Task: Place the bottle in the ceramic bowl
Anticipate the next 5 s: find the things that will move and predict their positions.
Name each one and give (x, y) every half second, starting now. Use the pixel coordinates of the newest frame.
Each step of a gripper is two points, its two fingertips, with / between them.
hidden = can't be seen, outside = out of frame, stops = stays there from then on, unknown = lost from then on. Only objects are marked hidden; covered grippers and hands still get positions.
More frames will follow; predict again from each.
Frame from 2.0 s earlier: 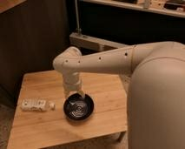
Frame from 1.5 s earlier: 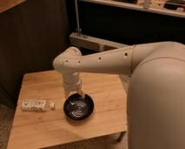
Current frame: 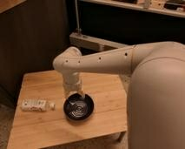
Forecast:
robot's right gripper: (66, 96)/(83, 95) (65, 96)/(83, 95) (65, 96)/(83, 95) (60, 96)/(77, 90) (48, 98)/(61, 85) (39, 99)/(50, 85) stops

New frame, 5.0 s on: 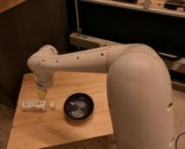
clear plastic bottle with white label: (37, 105) (37, 105) (37, 105) (37, 105) (37, 105) (37, 105) (37, 105) (37, 105) (38, 105) (37, 104) (35, 96)
robot's right gripper: (40, 100)/(50, 85) (33, 96)/(41, 82) (26, 100)/(31, 84) (24, 106)/(28, 90) (25, 111)/(29, 95) (29, 113)/(34, 97) (32, 109)/(36, 93) (33, 110)/(37, 95) (35, 108)/(37, 100) (35, 104)/(36, 103) (34, 94)/(34, 93)

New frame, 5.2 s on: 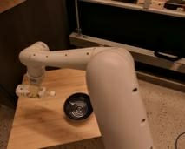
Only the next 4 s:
clear plastic bottle with white label: (34, 92) (44, 87) (63, 95) (70, 98) (73, 100) (71, 99) (70, 99) (73, 101) (75, 103)
robot's right gripper: (35, 89)/(35, 88) (44, 84)/(45, 83) (64, 92)/(64, 91) (70, 96)/(71, 95) (73, 98)/(74, 97) (69, 100)/(73, 93) (66, 105)/(73, 89) (69, 106)/(76, 90) (70, 106)/(77, 90)

